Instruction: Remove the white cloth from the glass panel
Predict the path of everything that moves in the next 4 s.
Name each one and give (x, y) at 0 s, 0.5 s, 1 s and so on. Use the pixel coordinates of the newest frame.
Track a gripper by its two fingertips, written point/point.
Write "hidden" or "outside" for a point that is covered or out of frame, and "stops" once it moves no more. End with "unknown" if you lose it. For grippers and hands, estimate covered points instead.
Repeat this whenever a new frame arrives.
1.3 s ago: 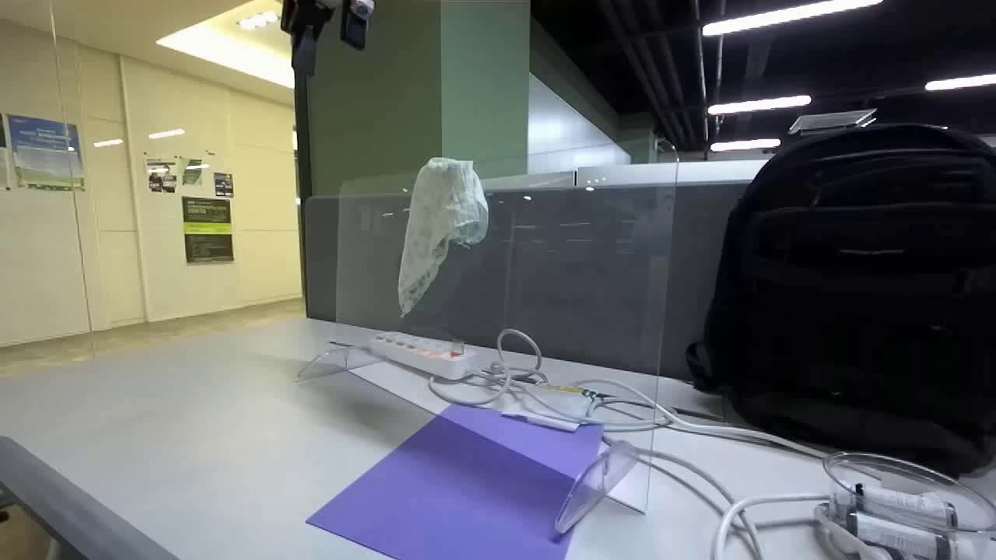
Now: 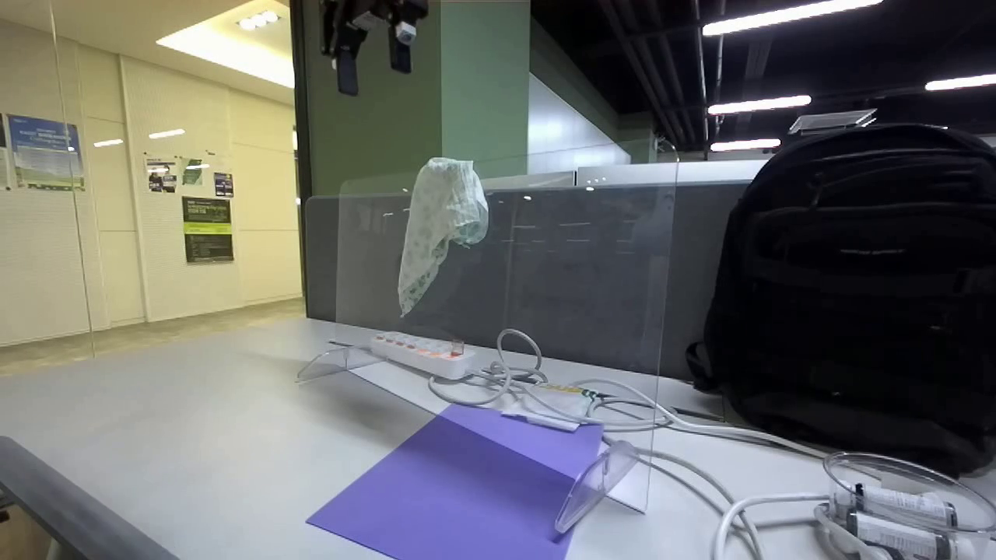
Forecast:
white patterned cloth: (439, 222) (439, 222) (439, 222) (439, 222) (439, 222) (439, 224) (435, 237) (394, 310) (358, 373)
black robot gripper: (349, 93)/(400, 70) (385, 136)/(439, 124) (401, 166)/(456, 162) (421, 177)/(475, 173) (437, 190)/(491, 186) (440, 209)/(478, 207) (441, 220)/(456, 220) (401, 259)/(411, 257) (366, 292)/(372, 289)

